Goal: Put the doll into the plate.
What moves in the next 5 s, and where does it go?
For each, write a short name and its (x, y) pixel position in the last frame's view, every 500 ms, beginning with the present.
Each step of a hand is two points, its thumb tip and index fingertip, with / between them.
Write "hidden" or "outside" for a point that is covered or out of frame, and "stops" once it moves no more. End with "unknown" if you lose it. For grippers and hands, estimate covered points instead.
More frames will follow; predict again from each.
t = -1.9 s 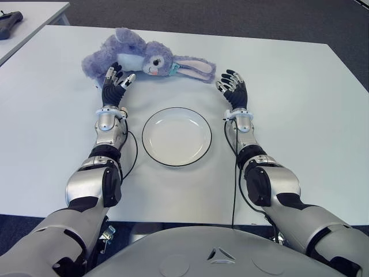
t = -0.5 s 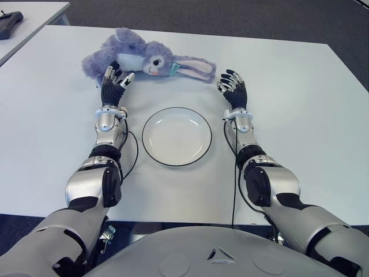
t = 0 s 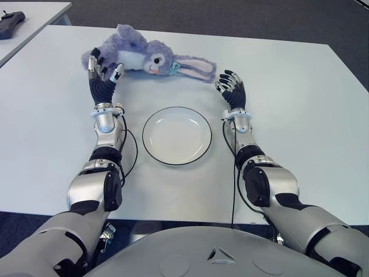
left robot hand: (122, 65)/(96, 49) (114, 61)/(77, 32) (108, 65)/(62, 25) (118, 69)/(68, 28) (118, 70)/(72, 32) (105, 68)/(70, 38) (96, 65)/(69, 40) (93, 62)/(68, 35) (90, 59)/(67, 30) (92, 57)/(71, 27) (102, 60)/(83, 30)

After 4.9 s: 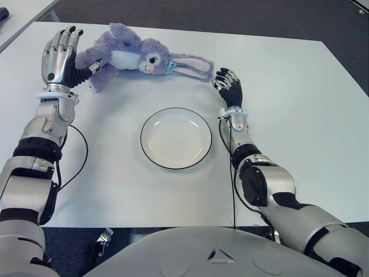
left robot hand: (100, 60)/(81, 30) (108, 59)/(92, 28) (114, 54)/(101, 25) (117, 52)/(105, 24) (117, 50)/(105, 24) (117, 53)/(105, 29) (117, 57)/(104, 36) (116, 60)/(103, 40) (114, 63)/(103, 43) stops

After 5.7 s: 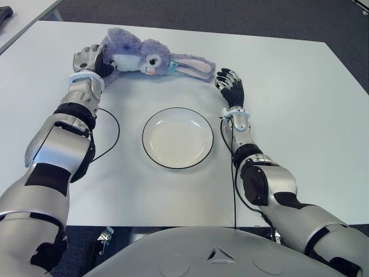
purple plush rabbit doll: (141, 60) (137, 62) (132, 64) (127, 67) (124, 69) (126, 72) (131, 72) (135, 70) (139, 68) (141, 69) (140, 73)
left robot hand: (115, 65)/(105, 46) (110, 63)/(103, 50) (104, 65)/(98, 53) (98, 68)/(93, 55) (97, 68)/(93, 55) (99, 67)/(95, 55) (104, 61)/(100, 50) (110, 52)/(108, 41) (113, 46)/(112, 35) (115, 39)/(114, 28) (117, 30)/(117, 18)

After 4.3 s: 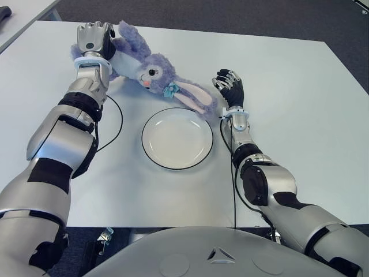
purple plush rabbit doll: (141, 68) (140, 71) (140, 74) (139, 75) (139, 77) (139, 78) (139, 78) (139, 79) (139, 79) (141, 78) (144, 77)
left robot hand: (114, 43)/(113, 32) (116, 34)/(116, 22) (120, 25)/(120, 14) (127, 22)/(129, 11) (125, 26)/(128, 15) (125, 32)/(130, 23) (131, 48)/(129, 29) (133, 56)/(128, 32) (135, 61)/(130, 39) (138, 62)/(134, 43) (142, 60)/(138, 43)

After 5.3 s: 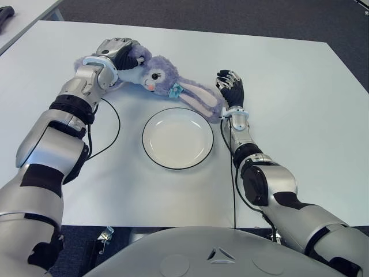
purple plush rabbit doll: (146, 76) (150, 78) (153, 78) (153, 76) (153, 72) (152, 70) (151, 72) (151, 76) (151, 80) stops
left robot hand: (143, 59)/(139, 45) (145, 58)/(141, 46) (145, 57)/(142, 47) (142, 56)/(140, 46) (139, 54)/(138, 45) (137, 52)/(138, 44) (139, 48)/(142, 42) (143, 43)/(147, 38) (147, 38)/(152, 34) (150, 42)/(155, 33) (153, 51)/(156, 33)

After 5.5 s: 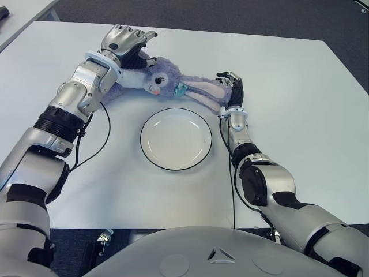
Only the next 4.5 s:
left robot hand: (156, 59)/(156, 34) (153, 63)/(152, 37) (150, 66)/(148, 41) (148, 68)/(145, 43) (147, 69)/(144, 45) (148, 72)/(146, 49) (155, 81)/(156, 60) (160, 88)/(163, 67) (161, 91)/(164, 70) (162, 93)/(166, 73)

